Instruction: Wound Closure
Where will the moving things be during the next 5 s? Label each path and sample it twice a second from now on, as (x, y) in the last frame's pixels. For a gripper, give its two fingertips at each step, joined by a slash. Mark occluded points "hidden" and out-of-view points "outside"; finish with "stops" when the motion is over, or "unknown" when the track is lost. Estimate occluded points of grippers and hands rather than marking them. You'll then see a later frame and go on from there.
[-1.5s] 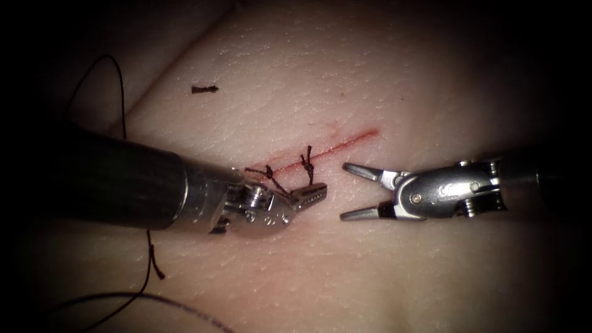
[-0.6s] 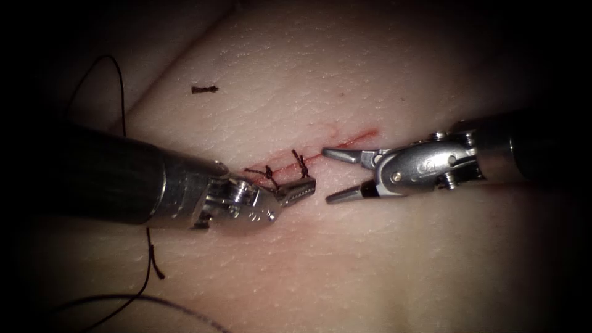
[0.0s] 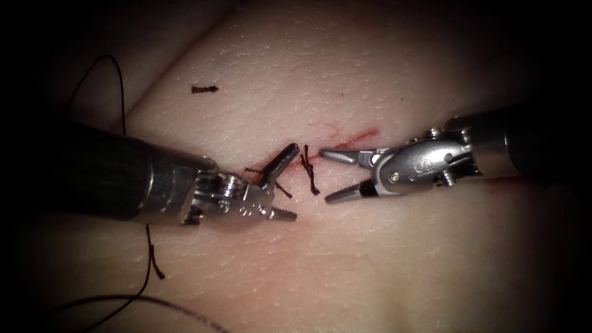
left gripper: (296, 146)/(296, 217) (305, 159)/(304, 212) (313, 171)/(312, 206) (320, 179)/(319, 203) (323, 180)/(322, 202) (321, 185)/(322, 196) (313, 180)/(315, 188) (310, 178)/(312, 187) (310, 177)/(311, 187) (308, 181)/(310, 190) (306, 186)/(308, 194)
right gripper: (319, 153)/(326, 200) (323, 153)/(329, 201) (327, 154)/(333, 201) (329, 155)/(334, 202) (329, 156)/(334, 202) (330, 154)/(335, 201) (306, 148)/(311, 195) (279, 154)/(285, 200) (263, 159)/(271, 200) (254, 163)/(264, 199) (253, 164)/(256, 187)

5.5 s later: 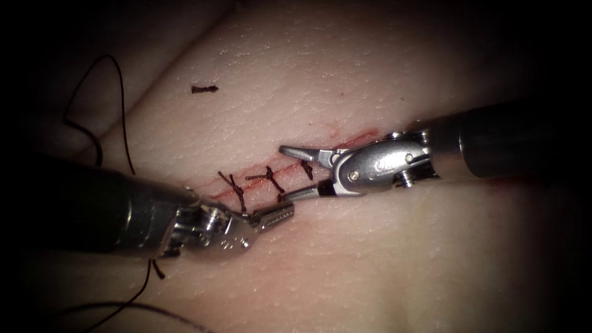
curved suture needle: (90, 159) (90, 159) (90, 159) (89, 160) (88, 163) (88, 163) (91, 161) (92, 160) (96, 152) (106, 113) (198, 86)
long black suture thread: (130, 171) (130, 171) (130, 171) (129, 171) (127, 173) (127, 173) (129, 172) (130, 171) (133, 168) (149, 155) (232, 167)
small black suture scrap: (281, 206) (187, 216) (109, 226) (95, 237) (75, 240) (79, 242) (83, 234) (85, 230) stops
left gripper: (292, 204)/(293, 213) (196, 214)/(198, 223) (118, 225)/(120, 235) (106, 238)/(109, 253) (77, 234)/(80, 272) (48, 226)/(48, 266) (55, 177)/(68, 226) (71, 157)/(88, 205) (85, 165)/(97, 201) (93, 145)/(97, 161) (181, 128)/(187, 144)
right gripper: (280, 149)/(282, 198) (327, 160)/(327, 210) (362, 168)/(361, 218) (355, 166)/(355, 216) (353, 172)/(353, 222) (353, 175)/(353, 225) (351, 178)/(351, 228) (348, 181)/(348, 230) (344, 181)/(344, 231) (349, 177)/(347, 229) (381, 169)/(373, 228)

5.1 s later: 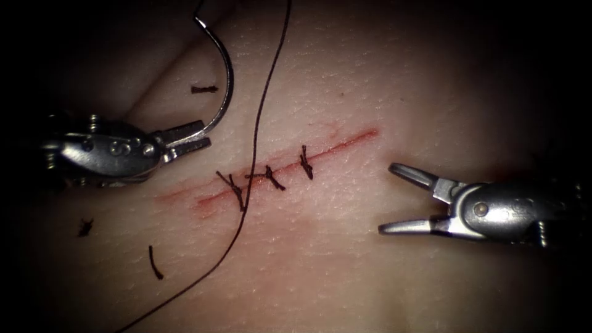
curved suture needle: (221, 81) (316, 98) (338, 101) (343, 102) (341, 104) (340, 106) (348, 113) (392, 126) (429, 133) (405, 136) (371, 113)
long black suture thread: (252, 171) (316, 179) (327, 181) (329, 182) (332, 182) (335, 183) (341, 186) (352, 194) (361, 199) (365, 195) (351, 187)
left gripper: (203, 125)/(210, 142) (292, 141)/(301, 157) (312, 143)/(321, 160) (315, 141)/(324, 157) (315, 141)/(323, 157) (314, 141)/(322, 157) (293, 124)/(313, 157) (260, 108)/(303, 175) (269, 138)/(311, 215) (304, 177)/(325, 245) (332, 174)/(348, 228)
right gripper: (389, 166)/(379, 228) (415, 150)/(396, 222) (393, 97)/(363, 153) (375, 71)/(342, 113) (359, 70)/(333, 100) (343, 68)/(323, 88) (343, 67)/(328, 81) (384, 72)/(374, 86) (414, 78)/(411, 94) (389, 80)/(388, 97) (359, 61)/(357, 79)

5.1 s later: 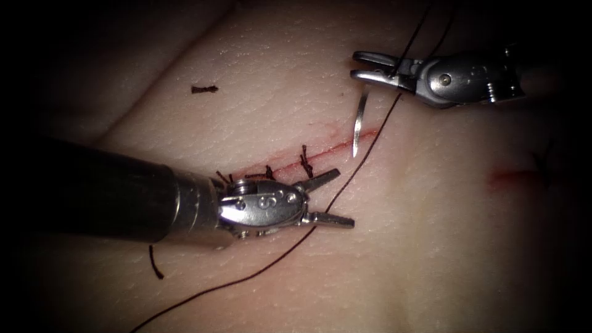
curved suture needle: (364, 107) (337, 105) (339, 105) (333, 117) (327, 130) (336, 152) (342, 160) (350, 130) (344, 126) (339, 122) (334, 119)
long black suture thread: (347, 185) (342, 183) (350, 169) (344, 181) (339, 192) (333, 203) (330, 207) (337, 193) (330, 197) (339, 188) (342, 185)
left gripper: (338, 171)/(353, 223) (328, 169)/(335, 185) (336, 174)/(343, 192) (337, 175)/(343, 190) (338, 177)/(342, 188) (331, 180)/(337, 191) (340, 174)/(344, 184) (347, 167)/(351, 178) (344, 178)/(348, 189) stops
right gripper: (353, 56)/(351, 74) (318, 65)/(317, 83) (314, 71)/(314, 89) (307, 86)/(308, 103) (301, 102)/(302, 117) (312, 127)/(314, 141) (319, 137)/(319, 152) (327, 105)/(326, 121) (322, 96)/(322, 112) (315, 89)/(316, 106) (308, 80)/(310, 96)

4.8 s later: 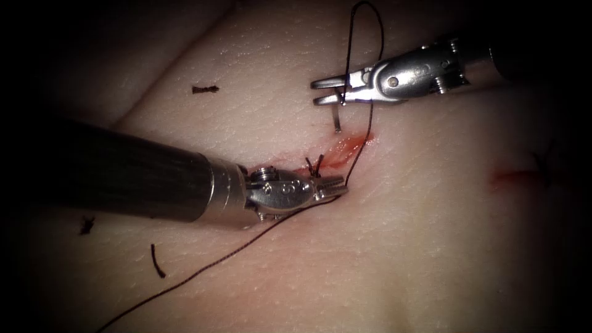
curved suture needle: (337, 118) (331, 120) (328, 117) (330, 117) (330, 118) (334, 136) (339, 164) (348, 176) (343, 161) (341, 154) (339, 147)
left gripper: (343, 179)/(348, 190) (342, 180)/(346, 191) (339, 181)/(343, 192) (339, 183)/(343, 194) (340, 184)/(344, 196) (339, 185)/(343, 195) (338, 186)/(341, 194) (331, 185)/(336, 199) (347, 166)/(358, 202) (352, 163)/(361, 191) (357, 160)/(364, 181)
right gripper: (311, 84)/(314, 101) (303, 75)/(305, 90) (299, 69)/(301, 84) (299, 70)/(301, 84) (299, 73)/(301, 85) (302, 97)/(304, 109) (306, 136)/(309, 147) (310, 143)/(320, 171) (328, 120)/(337, 146) (329, 119)/(339, 144) (330, 117)/(341, 142)

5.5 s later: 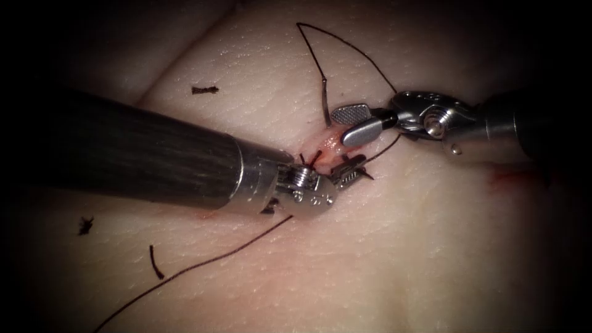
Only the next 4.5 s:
curved suture needle: (337, 141) (344, 160) (364, 205) (359, 200) (353, 194) (348, 188) (352, 183) (355, 179) (356, 174) (356, 171)
long black suture thread: (338, 183) (353, 200) (356, 236) (347, 237) (338, 239) (328, 240) (334, 236) (345, 222) (364, 194) (379, 171)
left gripper: (363, 157)/(366, 171) (373, 183)/(376, 198) (401, 236)/(402, 252) (393, 228)/(396, 245) (386, 220)/(389, 237) (379, 213)/(382, 230) (383, 213)/(385, 230) (386, 212)/(387, 228) (388, 206)/(390, 224) (389, 202)/(391, 220)
right gripper: (331, 116)/(343, 141) (333, 117)/(344, 142) (340, 117)/(352, 144) (350, 139)/(361, 166) (360, 161)/(370, 188) (370, 182)/(379, 210) (364, 164)/(371, 184) (359, 152)/(364, 168) (355, 150)/(360, 168) (352, 149)/(356, 167)

